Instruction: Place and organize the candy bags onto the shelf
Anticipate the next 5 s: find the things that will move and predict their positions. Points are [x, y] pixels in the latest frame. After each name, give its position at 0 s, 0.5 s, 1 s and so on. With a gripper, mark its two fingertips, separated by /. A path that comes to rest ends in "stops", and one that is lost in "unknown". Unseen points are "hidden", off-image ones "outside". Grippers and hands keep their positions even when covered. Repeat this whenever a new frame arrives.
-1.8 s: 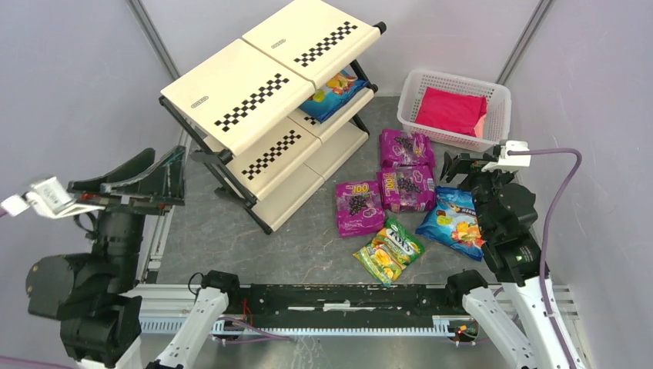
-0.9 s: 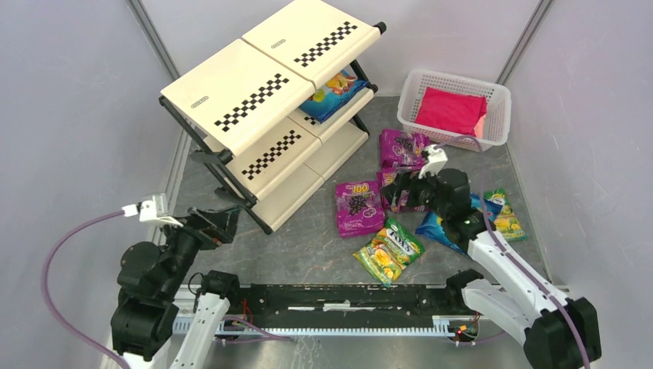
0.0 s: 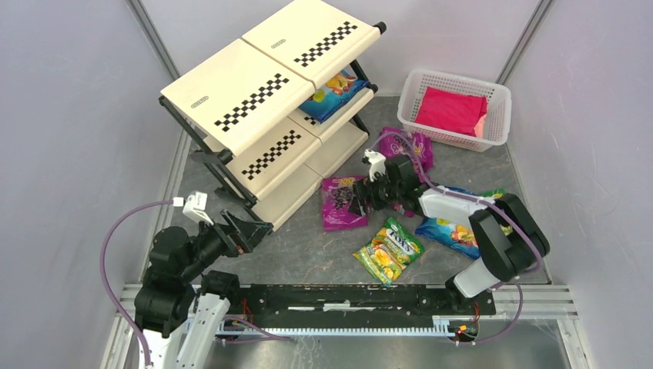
purple grape candy bag: [345, 203] [338, 204] [323, 212] [323, 212] [323, 212] [322, 211] [325, 212] [341, 212] [380, 176] [392, 100] [344, 28]
robot's left gripper: [252, 228]/[271, 224] [270, 230]/[285, 230] [272, 225]/[287, 225] [255, 212]/[274, 214] [208, 204]/[233, 197] stops
robot's right gripper: [348, 210]/[367, 199] [337, 206]/[352, 191] [329, 201]/[348, 186] [341, 222]/[362, 225] [331, 226]/[349, 234] [328, 218]/[341, 227] [336, 222]/[342, 225] [347, 220]/[350, 221] [379, 180]/[383, 180] [404, 93]/[408, 93] outside

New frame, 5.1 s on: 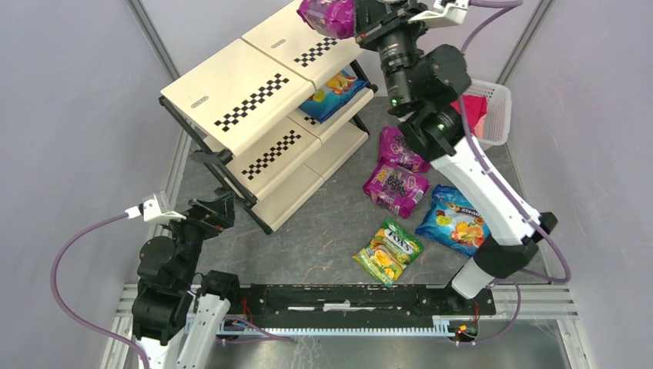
purple grape candy bag: [330, 12] [324, 16] [318, 17] [318, 17] [319, 22] stops
purple grape candy bag: [396, 189] [396, 189] [396, 189] [396, 189] [396, 189] [396, 189] [396, 188] [392, 187] [364, 187] [344, 191] [341, 192]
robot's left gripper: [205, 203]/[230, 192] [205, 203]/[230, 192] [206, 202]/[231, 192] [206, 202]/[231, 192] [206, 203]/[231, 192] [215, 200]/[240, 198] [229, 201]/[253, 209] [240, 198]/[263, 204] stops
robot's right gripper: outside [325, 16]/[326, 17] [332, 11]/[333, 12] [327, 5]/[334, 15] [355, 27]/[382, 42] [369, 155]/[398, 145] [398, 177]/[426, 179] [401, 186]/[424, 191] [351, 193]/[371, 185] [358, 202]/[377, 205] [351, 196]/[366, 209]

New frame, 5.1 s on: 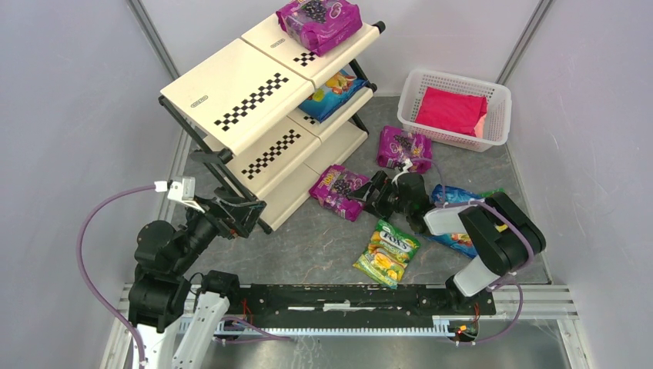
purple grape candy bag: [341, 192] [340, 191] [344, 192] [353, 194] [370, 166] [364, 87] [285, 72] [255, 61] [257, 50] [266, 45] [269, 47]
robot's right gripper: [350, 195]/[364, 208] [350, 197]/[359, 206] [354, 199]/[357, 201] [360, 201]/[362, 203] [377, 176]/[378, 177] [386, 90]/[386, 91] [297, 78]/[297, 79] [267, 62]/[267, 63] [267, 51]/[268, 52] [276, 45]/[277, 47] [279, 44]/[289, 55]

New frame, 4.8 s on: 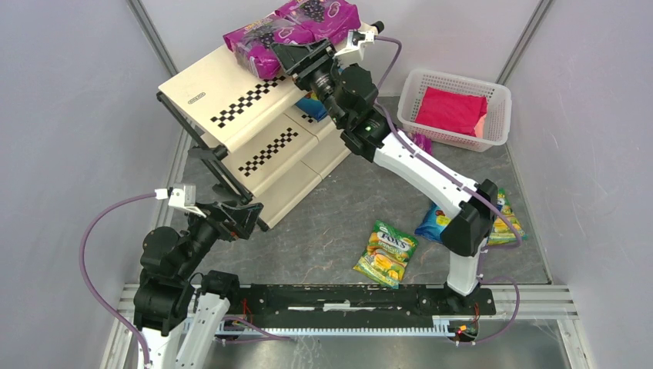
purple grape candy bag: [406, 150] hidden [406, 150] [406, 150] [404, 151] [400, 156] [367, 187] [360, 196] [356, 199] [340, 211] [336, 214]
robot's left gripper: [236, 201]/[260, 204] [236, 201]/[261, 204] [236, 201]/[260, 204] [233, 201]/[258, 202] [227, 199]/[252, 198] [221, 197]/[247, 193] [214, 194]/[240, 189] stops
robot's right gripper: [274, 40]/[281, 49] [284, 63]/[301, 71] [359, 147]/[389, 139] [407, 165]/[436, 167] [382, 140]/[408, 139] [374, 148]/[398, 145] [339, 197]/[361, 186] [361, 179]/[384, 172] [371, 182]/[387, 185] [357, 218]/[366, 219] [359, 217]/[371, 220]

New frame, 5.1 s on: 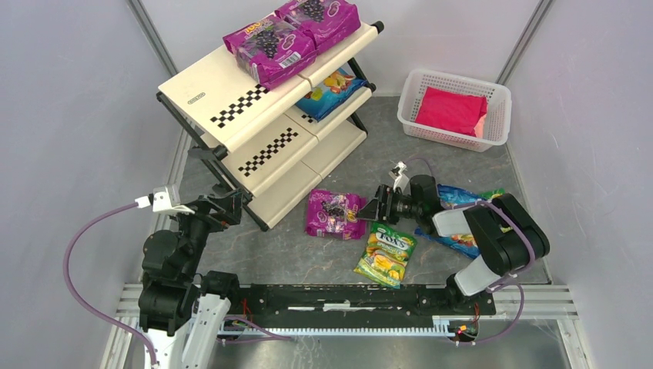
purple grape candy bag: [336, 214] [328, 215] [328, 214] [335, 215] [339, 188] [286, 130] [239, 91] [220, 82] stops
robot's right gripper: [356, 216]/[367, 219] [342, 214]/[350, 217] [342, 213]/[342, 213] [346, 209]/[346, 209] [353, 188]/[353, 188] [318, 115]/[318, 115] [232, 63]/[232, 63] [241, 82]/[241, 82] [231, 81]/[232, 82] [232, 79]/[246, 89] [254, 119]/[279, 119]

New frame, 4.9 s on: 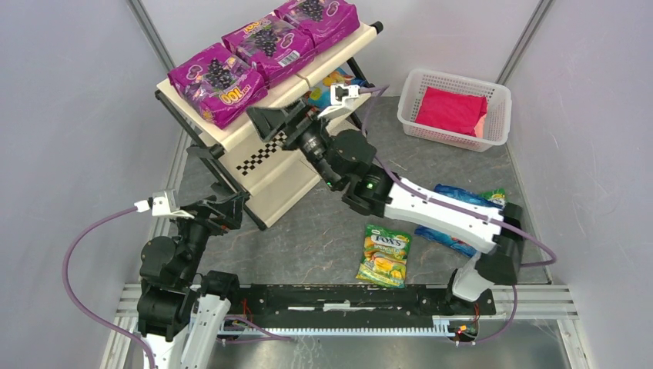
green and yellow Fox's candy bag: [385, 256] [385, 256] [385, 256] [379, 247] [375, 221] [370, 215] [371, 214] [372, 214] [380, 212] [382, 212] [369, 218]
robot's right gripper: [248, 107]/[272, 112] [337, 212]/[364, 196] [382, 251]/[410, 242] [376, 258]/[403, 254] [371, 223]/[396, 213] [342, 209]/[363, 189] [347, 234]/[368, 214] [337, 221]/[360, 205] [361, 234]/[385, 216] [378, 198]/[403, 195] [338, 195]/[355, 191]

